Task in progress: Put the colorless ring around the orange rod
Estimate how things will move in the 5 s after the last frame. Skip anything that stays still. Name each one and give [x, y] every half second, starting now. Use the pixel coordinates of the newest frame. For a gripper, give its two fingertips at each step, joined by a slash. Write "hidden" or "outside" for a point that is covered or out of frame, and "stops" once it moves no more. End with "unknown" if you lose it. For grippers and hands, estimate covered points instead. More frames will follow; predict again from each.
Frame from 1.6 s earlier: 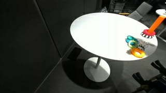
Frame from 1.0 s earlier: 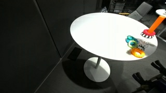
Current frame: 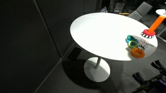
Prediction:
gripper: outside [163, 16]/[156, 18] [157, 23]/[149, 26] [156, 24]/[148, 27] [157, 27]/[149, 30] [158, 32]/[151, 36] [152, 36]/[146, 40] [152, 36]/[146, 40] [150, 37]/[144, 41] [148, 38]/[142, 42] [147, 40]/[141, 43]

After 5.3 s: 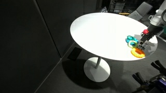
clear plastic ring: [143, 43] [143, 43] [144, 41] [146, 39] [149, 33] [153, 27] [158, 21] [162, 16] [165, 14] [164, 14] [162, 15]
gripper: [147, 40]/[141, 44] [147, 41]/[141, 45] [147, 41]/[141, 44] [148, 38]/[142, 42] [153, 33]/[147, 36] [158, 26]/[151, 29] [163, 20]/[155, 23] outside/[161, 18] outside/[164, 16] outside/[161, 16] outside/[158, 16]

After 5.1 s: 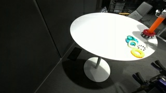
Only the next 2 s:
clear plastic ring: [162, 15] [162, 15] [160, 19] [156, 24] [152, 30]

